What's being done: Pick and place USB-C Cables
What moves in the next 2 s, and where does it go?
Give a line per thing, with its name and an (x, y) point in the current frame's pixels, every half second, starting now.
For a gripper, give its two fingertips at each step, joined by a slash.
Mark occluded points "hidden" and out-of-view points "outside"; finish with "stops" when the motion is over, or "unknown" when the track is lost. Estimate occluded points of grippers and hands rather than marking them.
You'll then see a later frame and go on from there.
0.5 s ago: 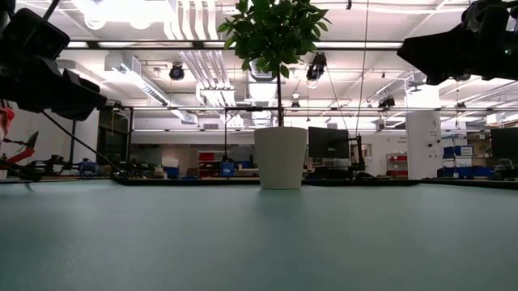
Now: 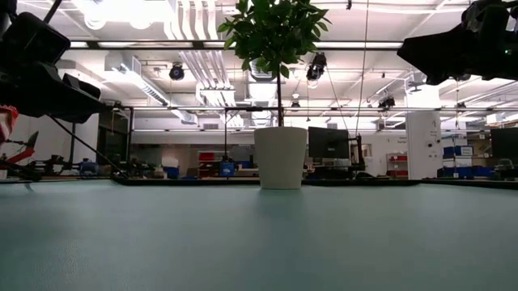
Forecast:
left gripper: (110, 108)/(100, 91) (105, 113)/(100, 95) (104, 126)/(100, 100) stops

